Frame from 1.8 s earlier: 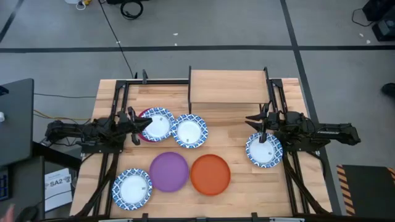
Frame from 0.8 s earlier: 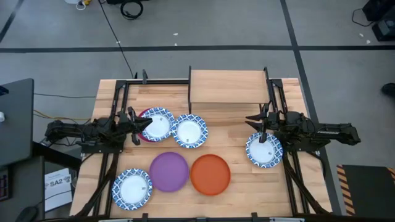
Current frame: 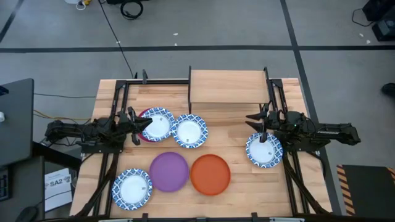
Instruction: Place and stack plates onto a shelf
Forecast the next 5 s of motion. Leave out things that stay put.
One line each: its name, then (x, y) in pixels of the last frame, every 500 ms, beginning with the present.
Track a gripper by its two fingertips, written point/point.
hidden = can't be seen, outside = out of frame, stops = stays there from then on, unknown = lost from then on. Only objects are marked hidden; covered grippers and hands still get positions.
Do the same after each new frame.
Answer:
robot's right gripper: (245, 121)/(246, 116) (245, 125)/(246, 113) (256, 123)/(251, 111) (252, 122)/(248, 109) (241, 131)/(242, 119) (245, 135)/(246, 121) (249, 141)/(247, 127) (251, 143)/(246, 131) (253, 145)/(248, 134) (253, 146)/(249, 136) (252, 143)/(250, 139)

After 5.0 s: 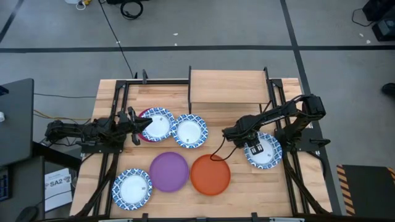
blue patterned paper plate: (263, 151) (261, 150) (258, 149) (255, 145) (250, 134) (248, 109) (252, 87) (252, 82) stops
robot's right gripper: (252, 143)/(250, 139) (253, 142)/(251, 139) (251, 140)/(251, 139) (252, 135)/(252, 134) (243, 122)/(242, 121) (251, 94)/(251, 93) (259, 76)/(259, 75) (260, 74)/(261, 74) (259, 75)/(260, 75) (260, 74)/(261, 74) (259, 73)/(261, 72)

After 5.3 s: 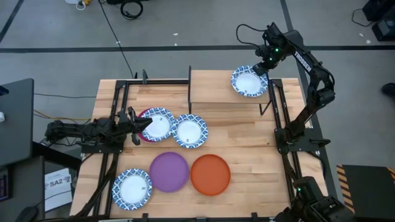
robot's left gripper: (152, 120)/(153, 121) (152, 120)/(153, 121) (152, 119)/(152, 121) (152, 118)/(152, 120) (150, 116)/(150, 118) (149, 116)/(149, 120) (153, 130)/(153, 135) (147, 151)/(150, 155) (148, 155)/(152, 159) (152, 157)/(156, 161) (153, 158)/(157, 162)
robot's right gripper: (258, 74)/(262, 71) (259, 74)/(265, 70) (259, 73)/(265, 69) (259, 73)/(265, 68) (257, 88)/(262, 82) (240, 108)/(244, 101) (226, 123)/(227, 115) (221, 129)/(222, 121) stops

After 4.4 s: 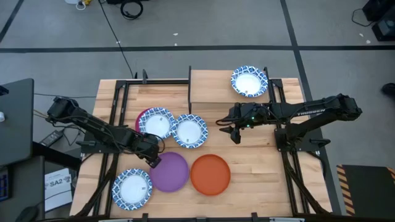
purple plate: (169, 172) (169, 171) (167, 171) (171, 173) (175, 170) (180, 157) (185, 129) (195, 94) (207, 77) (210, 79) (209, 80)
robot's left gripper: (151, 156)/(155, 160) (153, 158)/(157, 162) (155, 159)/(157, 161) (161, 162)/(161, 162) (162, 162)/(162, 162) (166, 153)/(166, 153) (173, 126)/(173, 126) (178, 83)/(178, 83) (192, 70)/(192, 70) stops
robot's right gripper: (219, 130)/(221, 121) (219, 130)/(221, 121) (219, 130)/(221, 121) (219, 130)/(221, 121) (219, 130)/(221, 121) (219, 130)/(221, 121) (219, 130)/(221, 122) (219, 131)/(220, 123) (220, 138)/(220, 130) stops

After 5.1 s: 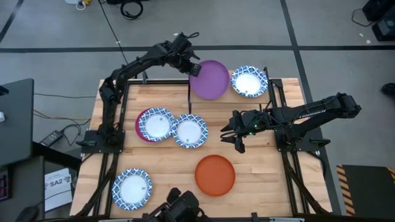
robot's left gripper: (195, 72)/(195, 73) (198, 75)/(198, 75) (196, 73)/(197, 73) (194, 71)/(197, 73) (196, 68)/(200, 71) (193, 64)/(196, 68) (184, 78)/(186, 84) (172, 113)/(172, 119) (148, 139)/(148, 144) (135, 156)/(136, 161) (137, 164)/(137, 169)

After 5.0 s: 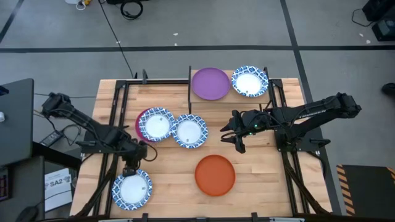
blue patterned paper plate: (132, 189) (132, 189) (133, 189) (133, 189) (133, 190) (133, 191) (136, 191) (144, 189) (152, 187) (183, 139) (192, 122)
robot's left gripper: (137, 164)/(137, 169) (138, 164)/(137, 170) (138, 167)/(138, 172) (138, 169)/(138, 174) (138, 171)/(138, 172) (137, 173)/(137, 174) (137, 174)/(137, 175) (140, 176)/(140, 176) (153, 169)/(153, 169) (173, 127)/(173, 127) (180, 112)/(180, 112)
robot's right gripper: (221, 141)/(220, 132) (221, 141)/(220, 132) (221, 141)/(220, 132) (221, 141)/(220, 132) (221, 141)/(220, 132) (221, 141)/(220, 132) (221, 141)/(220, 132) (221, 141)/(220, 132) (218, 140)/(217, 131) (216, 138)/(216, 130) (214, 122)/(217, 115)

